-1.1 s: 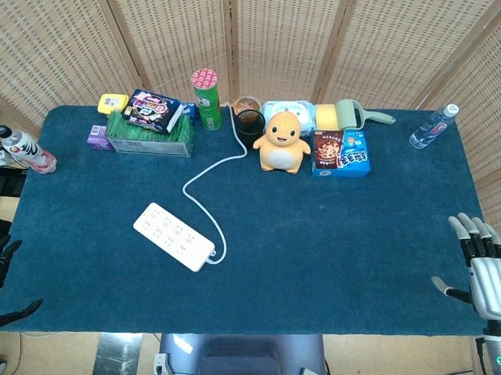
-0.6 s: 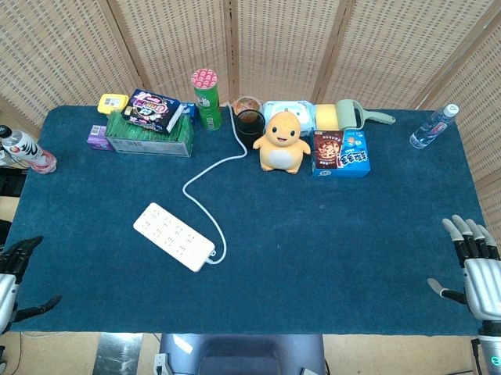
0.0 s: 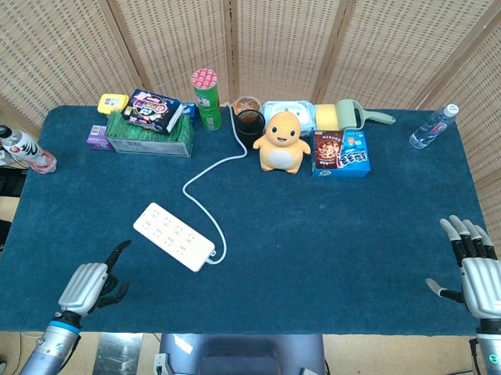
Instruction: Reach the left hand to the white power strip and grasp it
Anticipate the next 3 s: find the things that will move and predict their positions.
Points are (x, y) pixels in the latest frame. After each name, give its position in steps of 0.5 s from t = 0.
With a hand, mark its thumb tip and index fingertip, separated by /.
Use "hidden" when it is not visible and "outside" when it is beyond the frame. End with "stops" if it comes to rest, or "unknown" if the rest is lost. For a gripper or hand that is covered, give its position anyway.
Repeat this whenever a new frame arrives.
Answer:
left robot hand: (128, 283)/(130, 241) (164, 280)/(170, 253) (184, 275)/(190, 251) (185, 273)/(191, 251) (188, 272)/(193, 252) stops

